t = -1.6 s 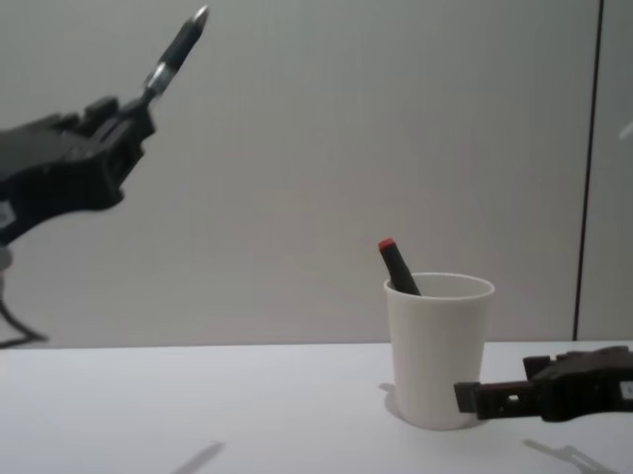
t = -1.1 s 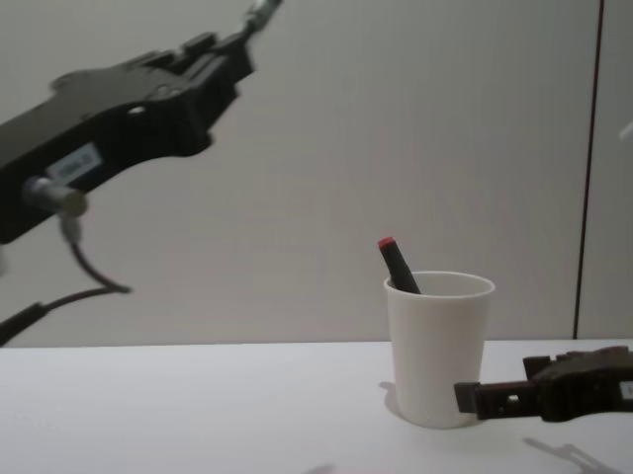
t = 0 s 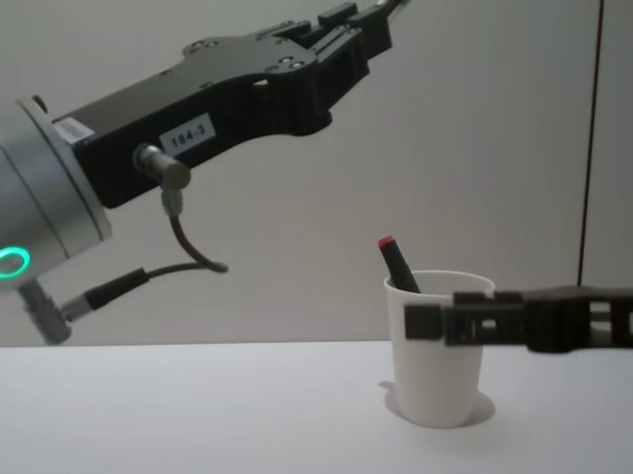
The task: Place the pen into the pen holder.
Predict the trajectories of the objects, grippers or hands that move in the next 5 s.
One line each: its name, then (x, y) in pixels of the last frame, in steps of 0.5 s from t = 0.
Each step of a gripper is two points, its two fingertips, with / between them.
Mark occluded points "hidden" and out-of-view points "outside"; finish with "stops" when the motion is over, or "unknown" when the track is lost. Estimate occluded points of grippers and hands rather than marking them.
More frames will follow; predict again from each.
right gripper: (408, 322)/(457, 306) (413, 259)/(435, 257) (454, 183)/(464, 202) (539, 76)/(545, 127) (579, 0)/(562, 48) (556, 0)/(527, 6) (506, 0)/(472, 5) (459, 0)/(423, 17) (435, 0)/(399, 24) (419, 0)/(397, 13) (405, 0)/(394, 5)

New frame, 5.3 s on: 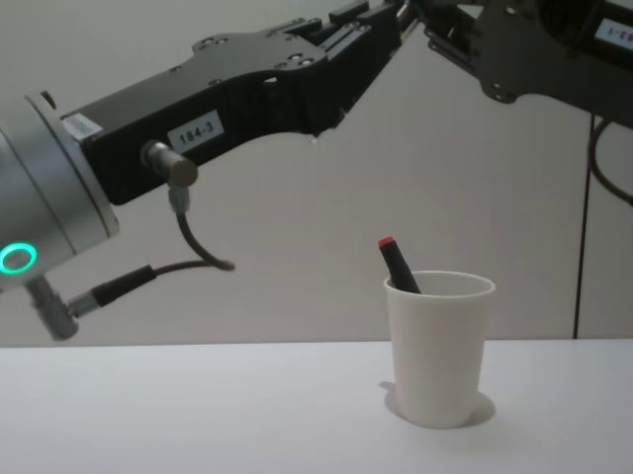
black and silver pen: (405, 16) (405, 16) (405, 16) (404, 15) (402, 14) (412, 5) (473, 0) (533, 5) (582, 72) (569, 120) (519, 143)
left gripper: (384, 17)/(398, 23) (384, 17)/(398, 23) (381, 16)/(400, 23) (364, 15)/(416, 24) (328, 15)/(448, 26) (323, 17)/(439, 29) stops
right gripper: (398, 0)/(391, 4) (398, 0)/(391, 4) (398, 0)/(391, 4) (397, 0)/(390, 4) (396, 0)/(388, 4) (407, 0)/(400, 0) (472, 0)/(465, 0) (529, 0)/(525, 0) (559, 43)/(566, 47) (542, 105)/(550, 108) (493, 127)/(501, 129)

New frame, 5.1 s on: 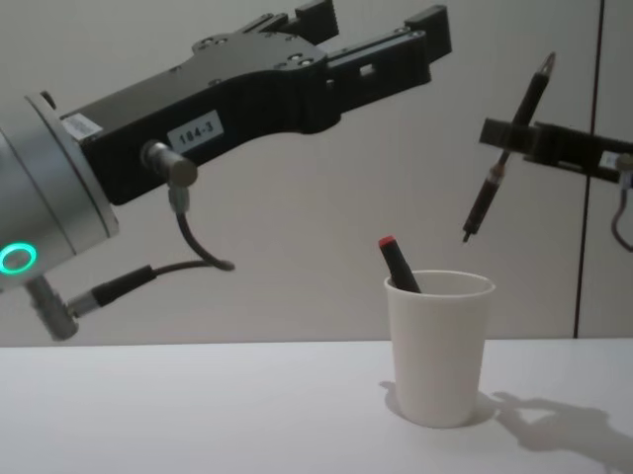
black and silver pen: (509, 147) (492, 171) (473, 191) (469, 206) (466, 222) (467, 258) (469, 300) (471, 325) stops
left gripper: (323, 17)/(439, 29) (323, 17)/(439, 29) (323, 17)/(439, 29) (323, 17)/(439, 29) (323, 17)/(439, 29) (323, 17)/(439, 29) (323, 17)/(439, 29) (318, 34)/(432, 47) (305, 77)/(413, 94) (292, 120)/(394, 141) (256, 177)/(351, 204)
right gripper: (484, 131)/(492, 133) (466, 155)/(474, 157) (447, 175)/(455, 177) (442, 179)/(464, 181) (437, 183)/(473, 186) (429, 175)/(479, 179) (419, 165)/(484, 170) (429, 151)/(504, 155) (467, 132)/(545, 134) (504, 113)/(587, 113) (527, 206)/(615, 197)

